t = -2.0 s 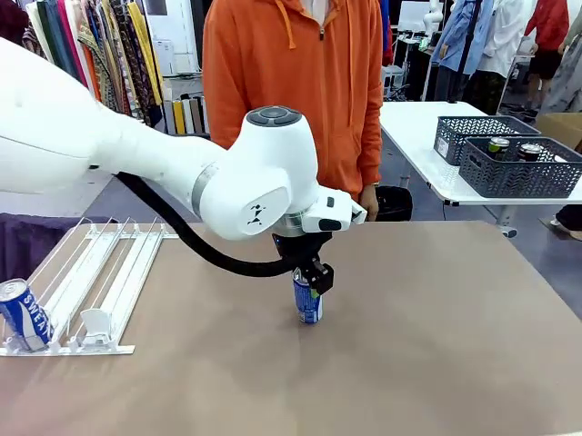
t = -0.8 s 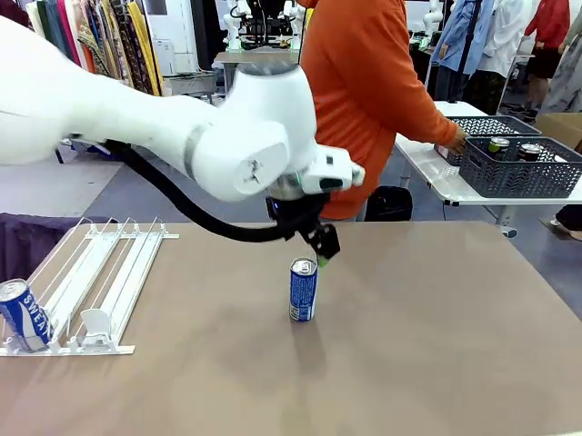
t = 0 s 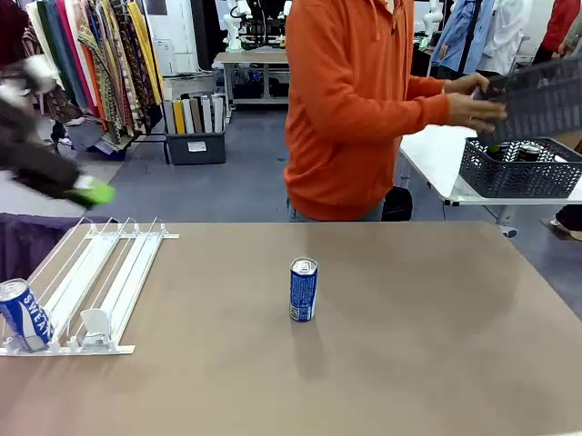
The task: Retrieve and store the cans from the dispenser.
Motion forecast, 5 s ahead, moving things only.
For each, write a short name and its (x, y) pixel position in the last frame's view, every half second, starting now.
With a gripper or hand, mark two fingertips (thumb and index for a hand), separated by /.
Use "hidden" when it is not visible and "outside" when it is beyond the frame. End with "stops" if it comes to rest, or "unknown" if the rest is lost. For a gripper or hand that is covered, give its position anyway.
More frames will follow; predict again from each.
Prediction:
blue drink can: (303, 290) (303, 290) (303, 290) (303, 290) (303, 290) (303, 290) (303, 290) (325, 276) (379, 241) (434, 207) (455, 223)
dark gray plastic basket: (536, 102) (479, 243) (483, 264) (485, 272) stops
hand on the left: (497, 104)/(507, 112) (413, 191)/(414, 216) (416, 203)/(412, 232) (352, 214)/(345, 232) outside outside outside (296, 201)/(302, 212) (360, 189)/(374, 205) (424, 177)/(446, 197) (452, 199)/(472, 219)
hand on the right: (475, 92)/(487, 88) (469, 187)/(491, 186) (480, 208)/(489, 204) (419, 218)/(426, 219) (366, 222)/(373, 229) (357, 226)/(365, 234) (357, 226)/(365, 235) (360, 224)/(368, 233) outside outside outside
robot's left gripper: (120, 198)/(106, 202) outside outside outside outside outside outside (15, 269)/outside (37, 286)/outside (40, 307)/outside (39, 306)/(4, 302)

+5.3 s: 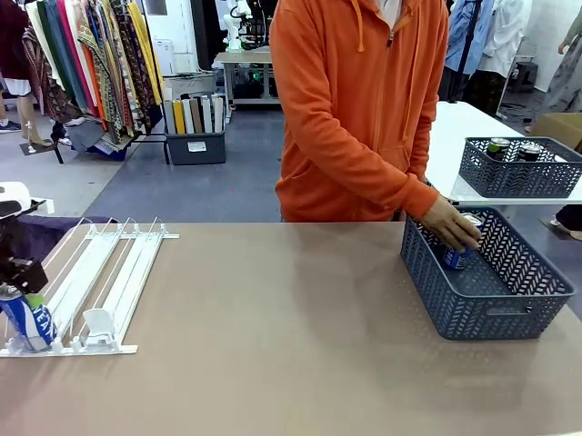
blue drink can: (28, 316) (22, 300) (1, 243) hidden hidden (184, 241) (298, 264) (309, 277) stops
hand on the left: (463, 217)/(480, 236) (403, 190)/(406, 203) outside outside outside outside outside outside outside outside (304, 205)/(299, 216)
hand on the right: outside (380, 224)/(386, 231) (360, 224)/(367, 233) (359, 227)/(366, 236) (361, 227)/(368, 236) (371, 225)/(378, 234) (386, 226)/(392, 234) outside outside outside (381, 228)/(387, 236)
robot's left gripper: (37, 305)/(11, 302) (33, 296)/(6, 293) outside outside outside (189, 226)/(170, 217) (331, 253)/(306, 247) (321, 273)/(298, 264) (324, 273)/(301, 264) (328, 273)/(299, 262) (327, 239)/(286, 226)

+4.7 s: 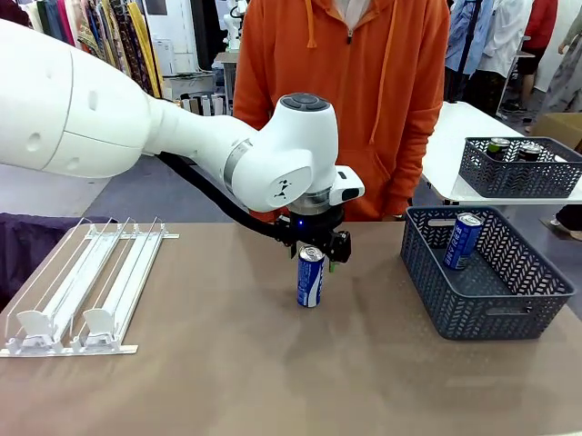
blue drink can: (463, 241) (463, 241) (463, 241) (463, 241) (463, 241) (463, 241) (463, 241) (463, 241) (463, 241) (463, 241) (462, 217)
blue drink can: (310, 276) (310, 276) (315, 275) (425, 240) (451, 253) (451, 258) (451, 258) (451, 258) (451, 258) (451, 258) (455, 233)
dark gray plastic basket: (485, 272) (485, 272) (485, 272) (485, 272) (485, 272) (485, 272) (485, 272) (485, 272) (485, 272) (485, 272) (487, 246)
hand on the left: outside (304, 205)/(299, 216) (322, 239)/(315, 260) (431, 211)/(435, 229) (457, 223)/(468, 242) (357, 220)/(357, 233) outside outside outside (401, 204)/(400, 227) (421, 198)/(423, 222)
hand on the right: outside (381, 228)/(387, 236) (382, 225)/(389, 233) (388, 224)/(394, 232) outside (380, 223)/(387, 230) (377, 223)/(384, 231) (371, 224)/(377, 233) (440, 205)/(450, 210) (497, 204)/(513, 209) (488, 198)/(505, 197)
robot's left gripper: (332, 269)/(296, 255) (296, 211)/(252, 201) (121, 193)/(91, 207) outside stops

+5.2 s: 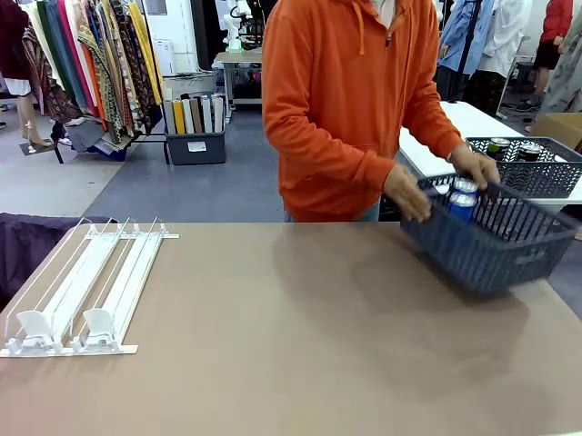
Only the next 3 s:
blue drink can: (461, 204) (512, 98) (472, 106) (465, 139) stops
blue drink can: (457, 221) (535, 102) (494, 110) (486, 144) stops
dark gray plastic basket: (488, 233) (537, 104) (499, 108) (486, 140) stops
hand on the left: (424, 193)/(429, 214) (518, 91)/(528, 102) (489, 99)/(497, 108) (483, 127)/(489, 135) (465, 123)/(463, 133) (352, 213)/(342, 223) outside
hand on the right: (483, 187)/(497, 182) (501, 78)/(514, 72) (454, 89)/(464, 84) outside (467, 96)/(474, 85) (428, 172)/(436, 186) (378, 209)/(386, 219)

